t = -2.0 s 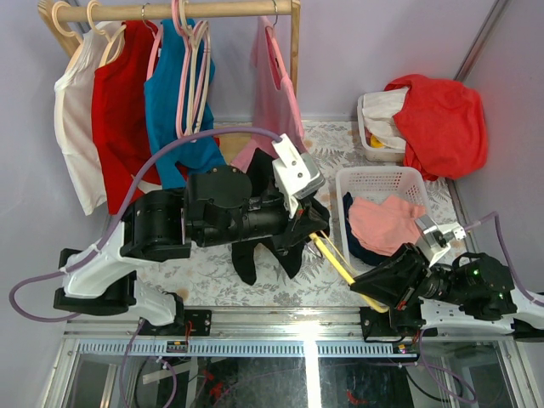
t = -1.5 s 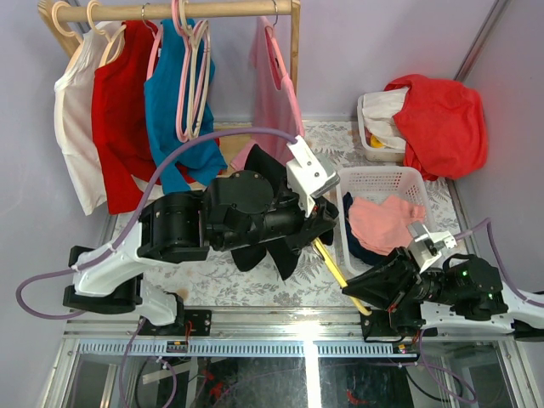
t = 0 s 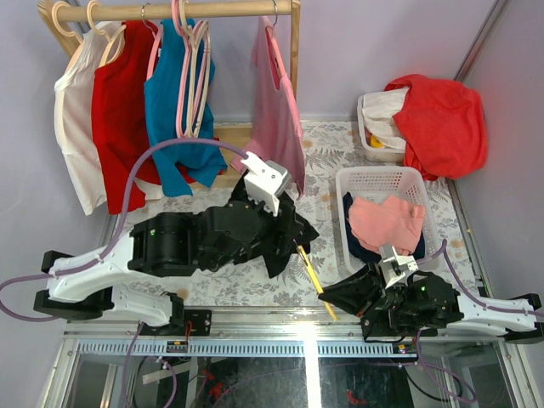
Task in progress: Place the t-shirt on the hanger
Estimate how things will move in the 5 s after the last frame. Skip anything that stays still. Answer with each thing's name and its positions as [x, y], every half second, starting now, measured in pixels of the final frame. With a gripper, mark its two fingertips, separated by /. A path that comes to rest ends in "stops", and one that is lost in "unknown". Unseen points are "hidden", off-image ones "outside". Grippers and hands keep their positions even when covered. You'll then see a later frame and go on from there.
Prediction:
black t-shirt: [268, 224] [264, 223] [261, 226] [258, 230] [258, 230] [261, 225] [264, 221] [265, 222] [264, 225] [264, 227] [258, 223]
robot's left gripper: [283, 210]/[300, 220] [257, 200]/[278, 208] [243, 216]/[265, 220] [248, 213]/[269, 215] [229, 212]/[239, 212] [228, 238]/[241, 239] [220, 230]/[237, 230] [227, 230]/[238, 225] [222, 227]/[230, 219] [227, 225]/[231, 219] [229, 208]/[229, 208]
robot's right gripper: [318, 295]/[318, 293] [313, 297]/[313, 295] [311, 299]/[311, 298] [308, 302]/[308, 300] [317, 298]/[317, 296] [326, 290]/[326, 288] [331, 289]/[331, 287] stops

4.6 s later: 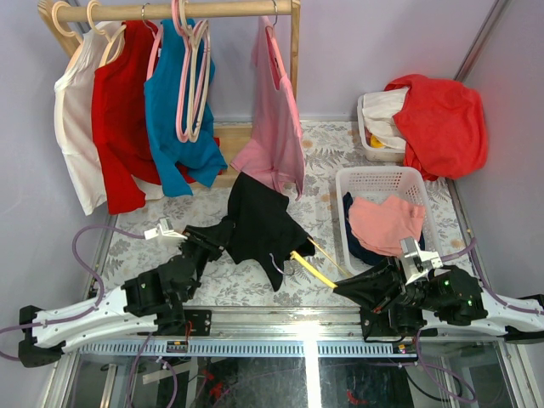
black t-shirt: [264, 228] [257, 222] [252, 221] [252, 220] [253, 219] [255, 225] [265, 233] [267, 241] [257, 250] [243, 278] [241, 283]
yellow hanger: [303, 252] [308, 250] [316, 251] [323, 257] [330, 263] [327, 266] [325, 262] [323, 261] [313, 266] [289, 319] [285, 330]
robot's left gripper: [228, 223]/[230, 220] [229, 196]/[229, 196] [206, 148]/[206, 148] [206, 107]/[206, 107] [188, 101]/[188, 101] [200, 111]/[200, 111] [224, 129]/[224, 129] [219, 144]/[228, 142] [206, 148]/[228, 147] [199, 166]/[215, 164] [228, 200]/[243, 200]
robot's right gripper: [333, 288]/[333, 286] [335, 287]/[335, 285] [345, 286]/[345, 284] [352, 297]/[351, 295] [366, 302]/[365, 300] [369, 301]/[368, 298] [358, 299]/[357, 296] [365, 293]/[364, 290] [356, 283]/[355, 280] [370, 268]/[370, 268] [283, 284]/[288, 269]

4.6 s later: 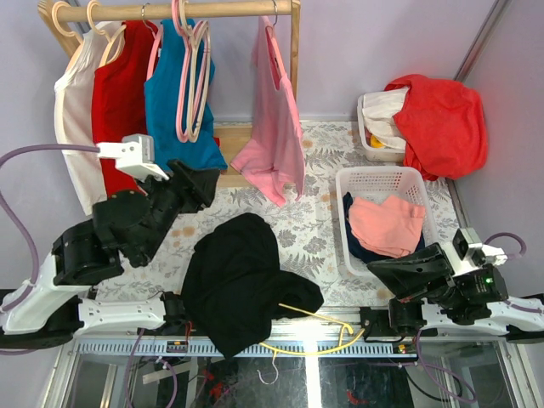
black t-shirt: [241, 283] [241, 283] [241, 283] [241, 283] [241, 283] [241, 283] [241, 282] [250, 256] [259, 231] [290, 204] [298, 202]
yellow hanger: [285, 330] [285, 330] [285, 330] [285, 330] [285, 330] [285, 330] [291, 327] [302, 289] [312, 251] [327, 237] [332, 235]
robot's left gripper: [202, 170]/[217, 168] [226, 203]/[241, 203] [212, 209]/[226, 208] [205, 211]/[219, 210] [204, 210]/[217, 209] [207, 211]/[220, 210] [206, 208]/[219, 207] [201, 193]/[215, 192] [210, 201]/[223, 202] [238, 222]/[252, 224] [274, 232]/[291, 239]
robot's right gripper: [367, 265]/[367, 265] [277, 292]/[282, 277] [290, 339]/[294, 328] [264, 350]/[269, 339] [256, 346]/[261, 337] [260, 341]/[262, 337] [267, 338]/[267, 338] [276, 312]/[276, 312] [296, 261]/[296, 261] [314, 239]/[314, 239] [319, 237]/[319, 237]

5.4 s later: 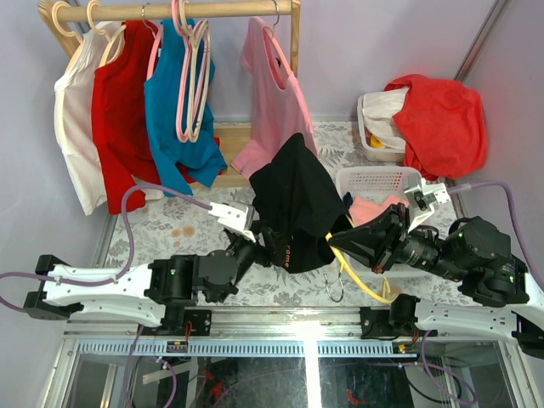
black t-shirt: [299, 202] [305, 203] [300, 204] [289, 202] [294, 210] [302, 217] [290, 220] [283, 225] [291, 232] [293, 226] [311, 228]
yellow hanger: [340, 235] [341, 236] [340, 237] [337, 232] [339, 234] [339, 239] [320, 239] [311, 244] [315, 247] [316, 241] [337, 235]
robot's left gripper: [268, 221]/[289, 229] [263, 218]/[285, 227] [278, 207]/[278, 207] [247, 132]/[247, 132] [315, 126]/[315, 126] [281, 133]/[281, 133] [285, 132]/[285, 132] [283, 126]/[283, 126] [285, 138]/[285, 138] [251, 140]/[267, 144] [246, 143]/[288, 154]
robot's right gripper: [327, 238]/[327, 238] [327, 239]/[327, 239] [326, 241]/[326, 241] [329, 243]/[329, 243] [325, 252]/[325, 252] [345, 262]/[345, 262] [314, 258]/[314, 258] [310, 274]/[310, 274] [317, 270]/[317, 270] [315, 261]/[315, 261] [334, 251]/[334, 251]

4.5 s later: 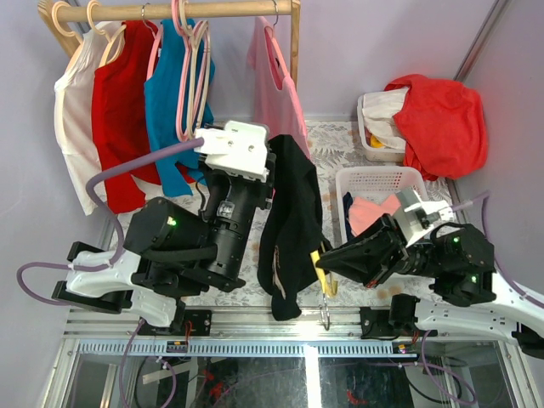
black t-shirt: [293, 225] [313, 228] [320, 240] [320, 242] [320, 240] [320, 239] [319, 240] [318, 239] [328, 230] [335, 227] [340, 226]
yellow hanger: [316, 241] [339, 235] [350, 249] [353, 252] [353, 252] [347, 251] [343, 251] [341, 251] [350, 240] [360, 234] [369, 230]
robot's left gripper: [249, 140]/[266, 144] [248, 144]/[290, 155] [272, 162]/[308, 185] [294, 180]/[327, 212] [286, 200]/[316, 232] [294, 214]/[319, 248] [305, 220]/[327, 254] [332, 243]/[332, 244] [342, 237]/[342, 237] [345, 236]/[345, 236] [350, 232]/[350, 232]
robot's right gripper: [317, 260]/[317, 260] [335, 251]/[335, 251] [348, 264]/[348, 264] [349, 266]/[349, 266] [349, 265]/[349, 265] [342, 264]/[342, 264] [339, 265]/[339, 265] [335, 264]/[335, 264] [342, 252]/[342, 252] [348, 241]/[348, 241] [356, 231]/[356, 231]

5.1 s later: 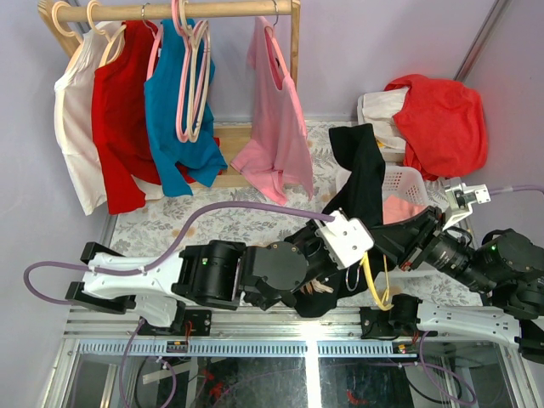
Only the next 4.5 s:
black t-shirt: [342, 226] [342, 226] [343, 224] [331, 233] [316, 243] [312, 245] [309, 242] stops
yellow hanger: [371, 229] [370, 228] [367, 226] [359, 235] [344, 249] [336, 247] [327, 241] [326, 241] [323, 241] [315, 239]
robot's left gripper: [352, 234]/[352, 234] [356, 243]/[356, 243] [336, 228]/[344, 238] [297, 187]/[333, 211] [263, 185]/[297, 209] [284, 209]/[315, 226] [300, 225]/[325, 239] [293, 224]/[318, 236] [284, 210]/[312, 220] [305, 207]/[309, 208]
robot's right gripper: [359, 230]/[359, 230] [358, 228]/[358, 228] [357, 228]/[357, 228] [351, 241]/[351, 241] [331, 265]/[331, 265] [321, 259]/[321, 259] [312, 253]/[312, 253] [312, 252]/[312, 252] [310, 253]/[310, 253] [301, 253]/[301, 253]

